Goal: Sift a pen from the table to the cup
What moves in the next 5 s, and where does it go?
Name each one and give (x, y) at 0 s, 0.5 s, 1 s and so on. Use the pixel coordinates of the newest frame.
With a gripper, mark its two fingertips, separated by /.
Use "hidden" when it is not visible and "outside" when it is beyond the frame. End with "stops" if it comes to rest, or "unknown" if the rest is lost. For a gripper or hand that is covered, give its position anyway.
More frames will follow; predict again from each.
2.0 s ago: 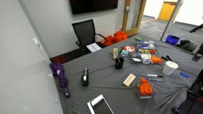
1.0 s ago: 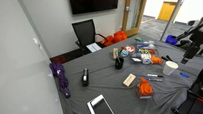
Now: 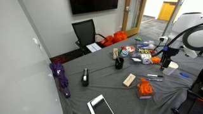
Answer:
gripper: (161, 62)/(161, 69) (158, 65)/(159, 72) (157, 65)/(158, 72) (155, 67)/(156, 75) (152, 70)/(154, 77) (151, 72)/(153, 79) (150, 73)/(152, 80) (149, 76)/(150, 81) (149, 77)/(150, 82) (149, 78)/(149, 82) (148, 79)/(148, 80)

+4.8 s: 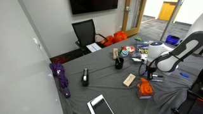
blue-capped marker pen: (154, 80) (154, 81) (154, 81) (154, 81) (152, 78) (150, 74) (148, 71) (138, 64) (129, 58) (121, 52) (119, 52)
gripper: (148, 79)/(148, 81) (147, 78)/(148, 80) (147, 77)/(148, 81) (147, 79)/(147, 80) (146, 76)/(146, 78) (145, 72)/(145, 73) (144, 68)/(143, 69) (134, 61)/(134, 62) (126, 53)/(125, 54) (120, 49)/(119, 49) (118, 48)/(117, 48)

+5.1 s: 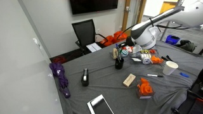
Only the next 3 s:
blue-capped marker pen: (119, 52) (120, 56) (120, 59) stops
gripper: (118, 48)/(117, 48) (119, 52)/(118, 52) (121, 56)/(119, 56) (123, 56)/(120, 59) (126, 55)/(123, 58) (136, 55)/(133, 59) (142, 54)/(140, 59)

